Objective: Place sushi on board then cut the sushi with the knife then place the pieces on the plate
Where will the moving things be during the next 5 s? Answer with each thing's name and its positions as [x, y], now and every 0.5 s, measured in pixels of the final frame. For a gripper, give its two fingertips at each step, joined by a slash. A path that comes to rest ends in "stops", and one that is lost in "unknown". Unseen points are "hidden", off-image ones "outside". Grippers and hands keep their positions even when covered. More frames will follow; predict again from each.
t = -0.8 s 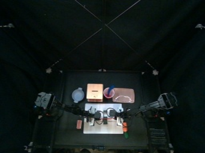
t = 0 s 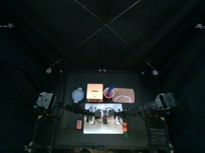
red knife: [107, 117] [107, 117] [107, 118] [107, 120] [106, 121] stops
robot's left gripper: [100, 117]/[100, 119] [100, 116]/[100, 118] [100, 117]/[100, 118] [99, 121]/[99, 123] stops

